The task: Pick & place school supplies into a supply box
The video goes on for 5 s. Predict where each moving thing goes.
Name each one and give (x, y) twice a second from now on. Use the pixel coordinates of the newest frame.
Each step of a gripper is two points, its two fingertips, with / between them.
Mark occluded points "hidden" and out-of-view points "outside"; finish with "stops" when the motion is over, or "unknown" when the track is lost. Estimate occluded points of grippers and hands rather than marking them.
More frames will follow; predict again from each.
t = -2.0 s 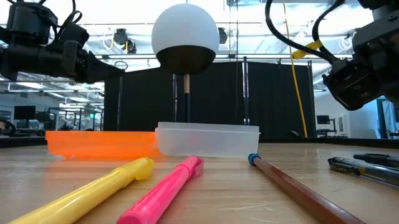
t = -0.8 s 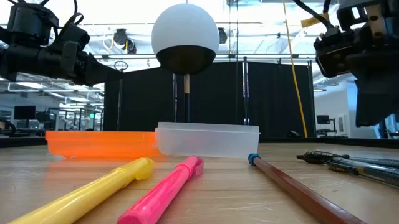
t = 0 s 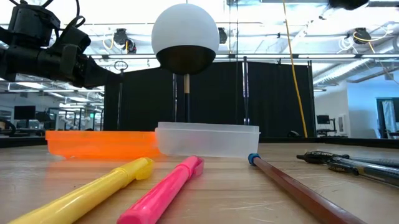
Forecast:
black pen: (350, 161) (350, 161) (346, 162) (332, 126) (319, 90) (305, 55) hidden hidden hidden hidden hidden
robot's right gripper: outside (354, 79)/(362, 79) (391, 126)/(393, 121) outside (389, 103)/(391, 104) (298, 40)/(300, 42) (218, 69)/(219, 71) (197, 105)/(200, 107) (193, 96)/(203, 106) (233, 40)/(234, 41) (272, 29)/(272, 29)

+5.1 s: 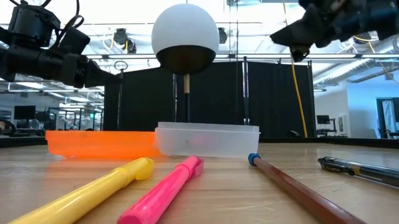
yellow highlighter: (87, 195) (87, 195) (87, 195) (87, 195) (87, 195) (87, 195) (87, 195) (87, 195) (87, 195) (78, 191) (67, 185)
robot's left gripper: (125, 79)/(125, 79) (124, 84)/(124, 84) (123, 89)/(123, 89) (137, 56)/(137, 56) (146, 54)/(146, 53) (152, 45)/(153, 41) (80, 20)/(86, 13) (96, 142)/(130, 122) (53, 174)/(118, 161) (60, 171)/(106, 166) (44, 218)/(93, 221)
robot's right gripper: (275, 27)/(275, 27) (296, 30)/(296, 30) (294, 48)/(294, 48) (299, 36)/(299, 36) (300, 33)/(300, 33) (301, 26)/(301, 26) (301, 26)/(301, 26) (301, 26)/(301, 26) (300, 27)/(300, 27) (300, 31)/(300, 31) (300, 33)/(300, 33)

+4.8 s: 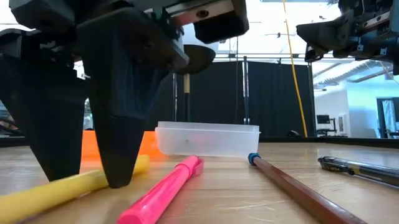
yellow highlighter: (69, 188) (65, 182) (92, 125) (162, 89) hidden hidden hidden hidden hidden hidden hidden
robot's left gripper: (55, 203)/(105, 202) outside (98, 175)/(105, 174) (195, 68)/(199, 66) (199, 109)/(202, 108) (190, 137)/(194, 137) (187, 125)/(201, 124) (204, 96)/(216, 91) (208, 97)/(223, 90) (213, 126)/(228, 121) (212, 140)/(224, 138)
robot's right gripper: (300, 32)/(300, 32) (300, 33)/(300, 33) (300, 35)/(300, 35) (300, 34)/(300, 34) (300, 36)/(300, 36) (300, 37)/(300, 37) (300, 38)/(300, 38) (300, 41)/(300, 41) (299, 43)/(299, 43) (298, 47)/(298, 47) (298, 47)/(298, 47)

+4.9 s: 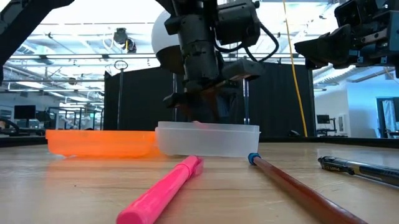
clear supply box with orange lid: (156, 141) (173, 141) (173, 141) (173, 141) (173, 141) (173, 141) (173, 141) (173, 141) (174, 140) (178, 139) (180, 139)
robot's left gripper: (210, 141)/(225, 138) (215, 137)/(218, 137) (207, 134)/(210, 134) (203, 137)/(214, 135) (208, 66)/(214, 64) (132, 84)/(132, 84) (154, 103)/(154, 103) (208, 123)/(208, 123) (258, 132)/(258, 132) (258, 138)/(258, 138) (269, 73)/(269, 73)
robot's right gripper: (298, 47)/(298, 47) (298, 47)/(298, 47) (298, 47)/(298, 47) (298, 47)/(298, 47) (298, 47)/(298, 47) (301, 68)/(301, 68) (294, 84)/(294, 84) (291, 68)/(291, 68) (291, 68)/(291, 68) (292, 71)/(292, 71) (295, 74)/(295, 74)

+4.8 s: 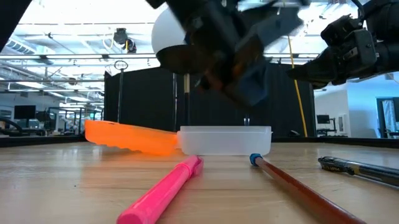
black pen with gold band: (364, 171) (364, 171) (364, 171) (364, 171) (364, 171) (364, 171) (364, 171) (364, 171) (364, 171) (341, 146) (302, 105)
robot's left gripper: (273, 120)/(273, 120) outside outside outside (77, 16)/(76, 16) (100, 41)/(100, 41) stops
robot's right gripper: (292, 72)/(292, 72) (298, 71)/(298, 71) (297, 65)/(297, 65) (295, 47)/(295, 47) (294, 32)/(294, 32) outside outside (340, 58)/(340, 58) (323, 91)/(353, 96) (361, 152)/(386, 154) (368, 159)/(371, 160)

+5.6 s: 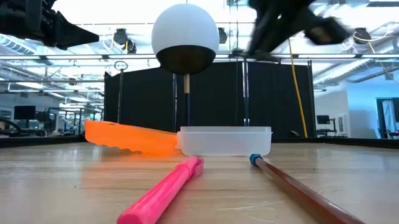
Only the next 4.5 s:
black pen with gold band: (255, 55) (225, 102) hidden hidden hidden hidden hidden hidden hidden hidden
robot's left gripper: (100, 37)/(99, 37) (100, 37)/(99, 36) (100, 35)/(100, 34) (100, 36)/(100, 35) (100, 37)/(99, 36) (102, 40)/(101, 39) (105, 49)/(105, 49) (108, 60)/(107, 60) (110, 65)/(110, 64) (127, 53)/(127, 51)
robot's right gripper: (255, 44)/(257, 45) (221, 95)/(222, 96) (211, 108)/(214, 110) (207, 87)/(213, 93) (261, 18)/(263, 20) (270, 11)/(270, 11) (290, 20)/(290, 20) (302, 32)/(302, 32) (302, 39)/(302, 39) (302, 36)/(302, 36)

